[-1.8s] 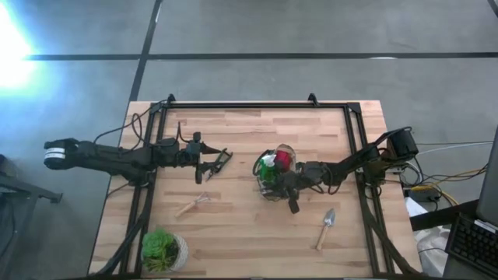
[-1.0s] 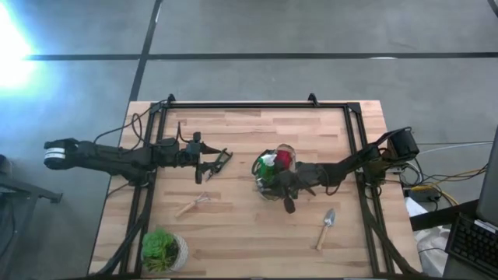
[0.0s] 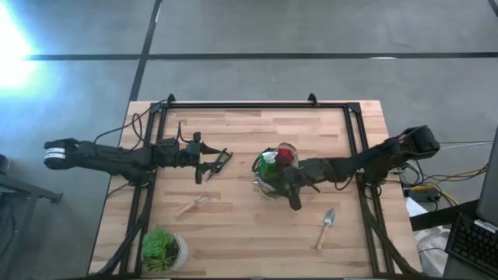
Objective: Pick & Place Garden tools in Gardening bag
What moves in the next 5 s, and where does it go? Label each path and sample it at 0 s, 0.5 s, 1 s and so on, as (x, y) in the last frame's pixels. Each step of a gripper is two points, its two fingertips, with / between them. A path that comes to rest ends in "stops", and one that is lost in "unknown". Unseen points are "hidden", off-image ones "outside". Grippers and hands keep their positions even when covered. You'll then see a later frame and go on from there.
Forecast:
robot's right gripper: (267, 192)/(265, 182) (284, 185)/(282, 175) (314, 176)/(312, 168) (320, 180)/(318, 175) (319, 186)/(318, 182) (321, 210)/(321, 206) (328, 229)/(329, 225) (320, 243)/(322, 239) (323, 239)/(328, 238) (319, 232)/(326, 232) (318, 227)/(325, 227)

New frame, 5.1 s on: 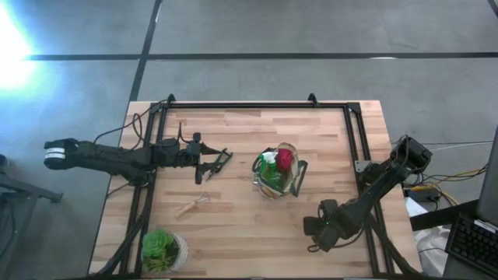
robot's right gripper: (320, 229)/(327, 229) (321, 230)/(328, 230) (321, 231)/(328, 231) (324, 231)/(329, 230) (326, 232)/(329, 231) (326, 232)/(329, 231) (328, 229)/(331, 229) (331, 216)/(334, 214) (325, 196)/(328, 194) (315, 181)/(317, 178) (317, 175)/(319, 172)

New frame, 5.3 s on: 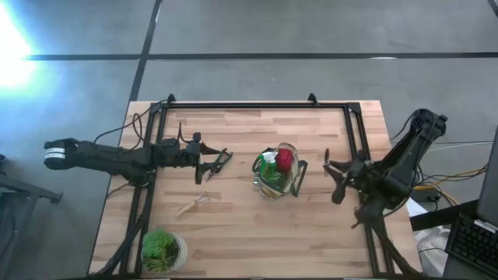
wooden-handled trowel: (327, 162) (321, 178) (314, 176) (307, 175) (304, 175) (302, 176) (300, 177) (296, 177) stops
robot's right gripper: (324, 166)/(326, 163) (320, 179)/(321, 176) (308, 179)/(308, 175) (303, 176)/(303, 172) (306, 177)/(306, 174) (307, 175)/(307, 172) (302, 178)/(302, 175) (296, 178)/(296, 175) stops

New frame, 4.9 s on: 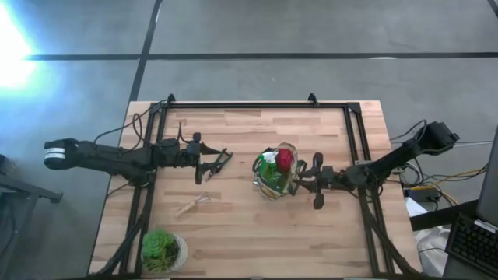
robot's right gripper: (292, 180)/(292, 176) (296, 177)/(296, 174) (294, 178)/(294, 175) (290, 177)/(291, 174) (284, 182)/(285, 178) (284, 182)/(284, 179) (284, 183)/(284, 180) (284, 184)/(284, 180) (283, 185)/(285, 179) (284, 187)/(285, 178) (287, 184)/(288, 177)

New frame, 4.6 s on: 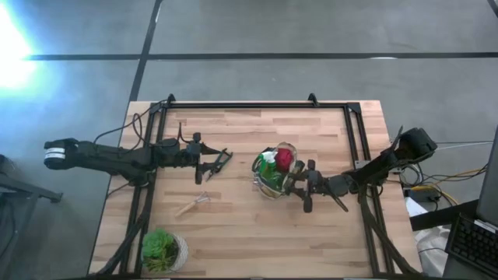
robot's right gripper: (284, 187)/(286, 178) (288, 184)/(289, 177) (287, 182)/(289, 175) (286, 182)/(288, 174) (290, 178)/(292, 171) (299, 169)/(301, 162) (317, 159)/(318, 153) (317, 166)/(317, 166) (321, 163)/(321, 163) (318, 168)/(318, 168) (319, 155)/(319, 155)

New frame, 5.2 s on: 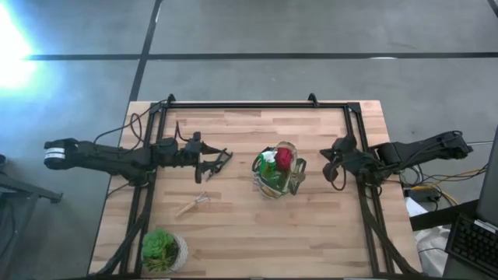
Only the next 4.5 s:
robot's left gripper: (222, 152)/(223, 162) (222, 153)/(223, 162) (222, 152)/(223, 162) (223, 156)/(222, 166) (222, 178)/(222, 178) (234, 194)/(234, 194) (252, 213)/(252, 213) stops
robot's right gripper: (320, 152)/(320, 152) (322, 146)/(322, 146) (313, 141)/(313, 141) (300, 141)/(300, 141) (298, 133)/(298, 133) (293, 131)/(293, 131) (288, 135)/(288, 135) (282, 137)/(282, 137) (284, 144)/(284, 144) (282, 153)/(282, 153)

